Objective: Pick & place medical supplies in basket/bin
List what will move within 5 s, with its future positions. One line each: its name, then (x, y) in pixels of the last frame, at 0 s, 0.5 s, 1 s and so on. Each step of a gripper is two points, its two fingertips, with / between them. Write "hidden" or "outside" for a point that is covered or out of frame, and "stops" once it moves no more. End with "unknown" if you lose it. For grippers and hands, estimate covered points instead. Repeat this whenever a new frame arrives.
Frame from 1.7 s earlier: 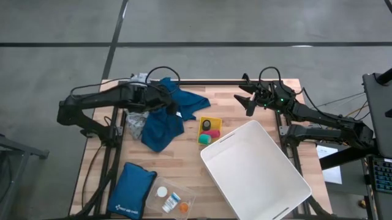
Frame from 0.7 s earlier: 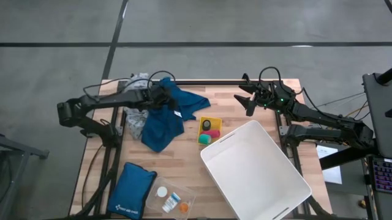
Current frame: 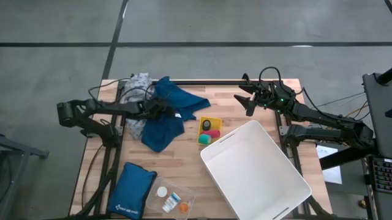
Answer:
blue cloth: (170, 114) (169, 113) (169, 113) (169, 112) (169, 109) (169, 105) (169, 104) (169, 108) (170, 106) (171, 96) (174, 94)
robot's left gripper: (162, 112)/(174, 111) (161, 114)/(172, 113) (163, 114)/(169, 114) (167, 115)/(169, 114) (169, 112)/(171, 112) (166, 103)/(168, 103) (165, 103)/(166, 101) (166, 108)/(167, 107) (166, 109)/(167, 107) (168, 99)/(167, 99) (162, 99)/(160, 101)

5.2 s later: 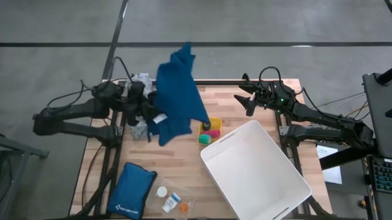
blue cloth: (176, 97) (205, 114) (225, 121) (236, 121) (247, 130) (252, 147) (245, 152) (244, 152) (244, 151) (241, 156) (239, 163)
robot's left gripper: (169, 108)/(167, 110) (196, 124)/(194, 127) (217, 137)/(215, 140) (222, 134)/(220, 138) (233, 141)/(231, 145) (238, 155)/(237, 158) (230, 157)/(231, 161) (230, 157)/(230, 160) (230, 156)/(230, 159) (230, 156)/(230, 161) (230, 153)/(231, 164)

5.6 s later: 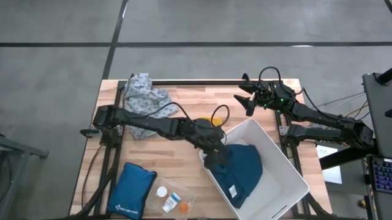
robot's left gripper: (229, 151)/(230, 162) (209, 123)/(213, 135) (170, 105)/(180, 113) (146, 93)/(159, 97) (133, 96)/(147, 95) (143, 104)/(155, 101) (143, 100)/(155, 98) (134, 100)/(147, 99) (131, 99)/(146, 99) (136, 104)/(150, 103) (136, 106)/(150, 104)

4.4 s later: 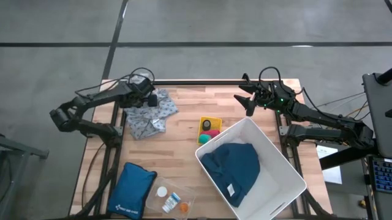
gray patterned gown: (147, 108) (147, 107) (149, 106) (152, 105) (156, 103) (155, 103) (153, 103) (153, 103) (154, 103) (156, 103) (163, 98)
robot's left gripper: (134, 103)/(149, 103) (137, 106)/(150, 105) (138, 105)/(152, 103) (146, 95)/(159, 95) (149, 100)/(162, 101) (150, 104)/(163, 105) (148, 105)/(159, 105) (151, 106)/(156, 106) (153, 107)/(154, 107) (155, 107)/(155, 107) (156, 89)/(158, 89)

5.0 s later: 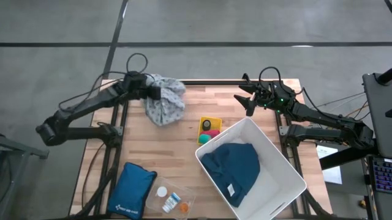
gray patterned gown: (163, 98) (166, 90) (171, 97) (173, 99) (168, 99) (172, 100) (195, 105) (209, 114) (220, 131) (224, 140) (232, 131)
robot's left gripper: (156, 89)/(158, 89) (159, 78)/(160, 78) (162, 77)/(162, 78) (164, 78)/(164, 80) (148, 68)/(149, 69) (154, 76)/(154, 78) (182, 78)/(181, 80) (200, 78)/(200, 80) (221, 106)/(221, 108) (242, 121)/(242, 122) (227, 106)/(226, 108)

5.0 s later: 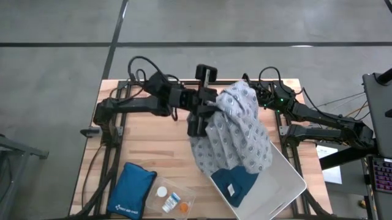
gray patterned gown: (232, 131) (229, 141) (214, 166) (235, 160) (242, 159) (233, 163) stops
robot's left gripper: (227, 106)/(226, 108) (222, 119)/(222, 121) (212, 137)/(212, 139) (243, 140)/(242, 142) (255, 148)/(255, 150) (248, 152)/(248, 153) (235, 160)/(233, 164) (238, 156)/(234, 167) (238, 154)/(234, 167) (232, 138)/(225, 154) (209, 127)/(206, 136)

